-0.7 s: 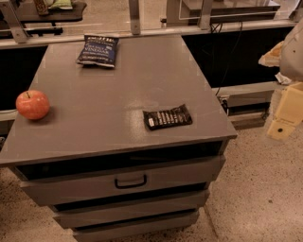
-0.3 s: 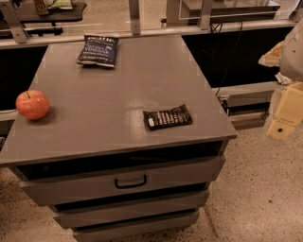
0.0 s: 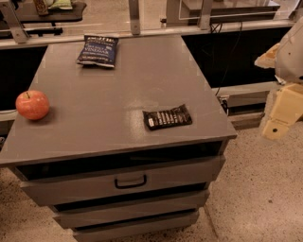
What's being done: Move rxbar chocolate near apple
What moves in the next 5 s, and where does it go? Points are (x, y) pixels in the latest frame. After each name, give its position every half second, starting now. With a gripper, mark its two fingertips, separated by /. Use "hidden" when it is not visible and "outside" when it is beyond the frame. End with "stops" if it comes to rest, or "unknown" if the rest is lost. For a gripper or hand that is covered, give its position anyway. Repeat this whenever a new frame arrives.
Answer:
black chocolate rxbar: (168, 118) (168, 118) (168, 118) (168, 118) (168, 118) (167, 117) (167, 116) (169, 111) (176, 101) (153, 100) (125, 99)
robot gripper: (266, 140)/(256, 63) (228, 142)/(223, 74) (205, 140)/(203, 80) (189, 137)/(189, 85) (173, 133)/(175, 89) (170, 129)/(172, 95) (167, 124)/(169, 102) (167, 118)/(168, 103) (174, 108)/(174, 93) (151, 107)/(152, 92) (123, 105)/(124, 91)

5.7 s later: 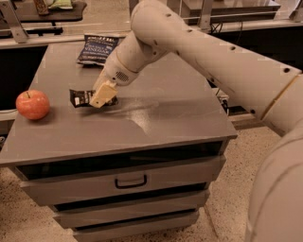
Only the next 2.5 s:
black chocolate rxbar: (94, 98) (86, 100) (79, 102) (74, 103) stops
robot gripper: (92, 104)/(94, 91) (85, 106)/(87, 92) (78, 107)/(80, 94) (73, 111)/(76, 92) (72, 118)/(77, 83) (72, 123)/(79, 77)

